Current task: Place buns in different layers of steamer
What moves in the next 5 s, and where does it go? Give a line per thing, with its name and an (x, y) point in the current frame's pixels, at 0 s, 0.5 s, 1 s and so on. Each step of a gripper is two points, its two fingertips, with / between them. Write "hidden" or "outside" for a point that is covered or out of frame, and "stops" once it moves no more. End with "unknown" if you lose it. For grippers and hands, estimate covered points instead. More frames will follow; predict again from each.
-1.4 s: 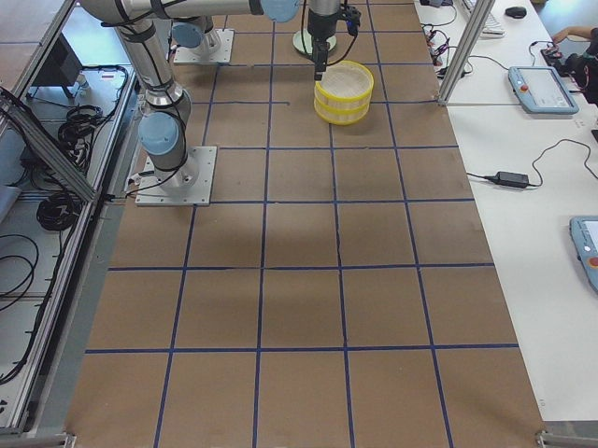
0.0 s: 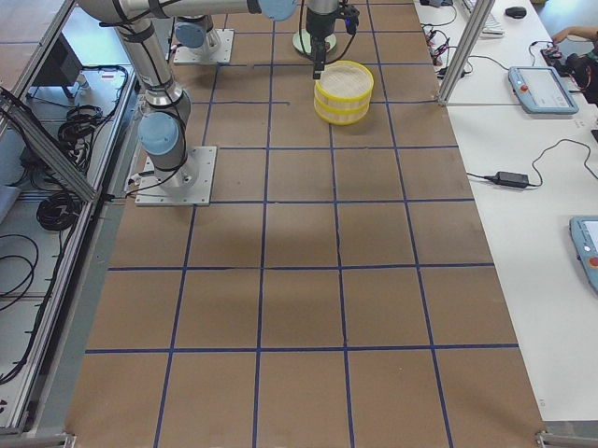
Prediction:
robot's left gripper: (325, 6)/(323, 20) (329, 16)/(326, 30) (325, 16)/(321, 31) (320, 22)/(316, 36) (318, 26)/(315, 38) (319, 30)/(318, 35) (330, 19)/(329, 20) outside/(331, 1) outside (332, 2)/(332, 3) (332, 7)/(332, 8)
robot's right gripper: (314, 60)/(316, 79) (313, 60)/(315, 78) (312, 60)/(314, 78) (311, 59)/(313, 78) (313, 59)/(316, 77) (320, 57)/(323, 76) (340, 61)/(342, 80) (352, 75)/(355, 93) (349, 97)/(351, 113) (348, 105)/(348, 110) (346, 104)/(346, 105)

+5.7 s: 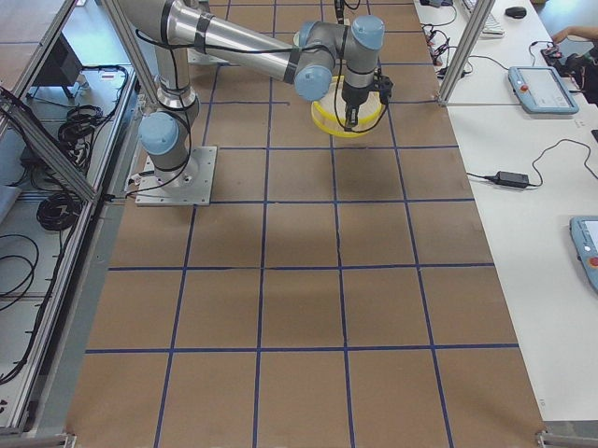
yellow steamer layer: (347, 110) (343, 134) (340, 141) (339, 143) (346, 124) (353, 104) (357, 90) (354, 90) (350, 90) stops
robot's left gripper: (340, 24)/(340, 25) (348, 58)/(348, 59) (346, 77)/(347, 80) (345, 65)/(348, 76) (353, 42)/(354, 55) (343, 26)/(342, 41) (323, 35)/(323, 49) (319, 35)/(319, 48) (320, 35)/(319, 48) (323, 36)/(322, 46) (323, 41)/(323, 43)
robot's right gripper: (348, 129)/(348, 130) (344, 163)/(344, 165) (342, 167)/(342, 169) (341, 167)/(341, 169) (344, 152)/(344, 154) (348, 119)/(348, 120) (347, 105)/(346, 107) (344, 105)/(343, 107) (342, 106)/(341, 107) stops

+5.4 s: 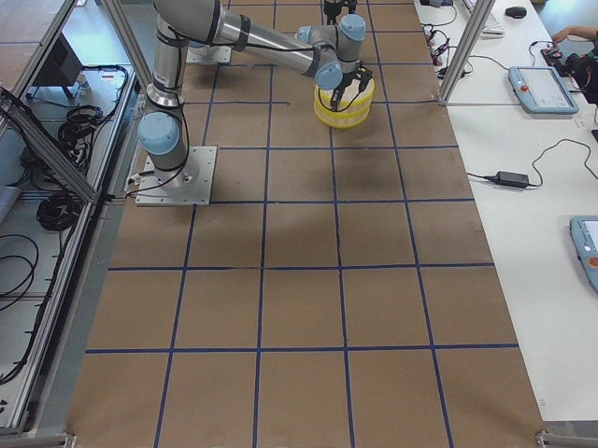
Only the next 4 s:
brown bun: hidden hidden hidden hidden (348, 46) (349, 67) (341, 90) (341, 96) (342, 97)
robot's left gripper: (331, 32)/(331, 33) (333, 17)/(333, 17) (333, 22)/(333, 23) (345, 30)/(345, 31) (348, 48)/(348, 48) (348, 58)/(352, 62) (348, 53)/(352, 60) (349, 26)/(346, 39) outside/(325, 3)
robot's right gripper: (336, 105)/(334, 111) (348, 95)/(343, 112) (343, 75)/(341, 94) (325, 57)/(326, 74) stops

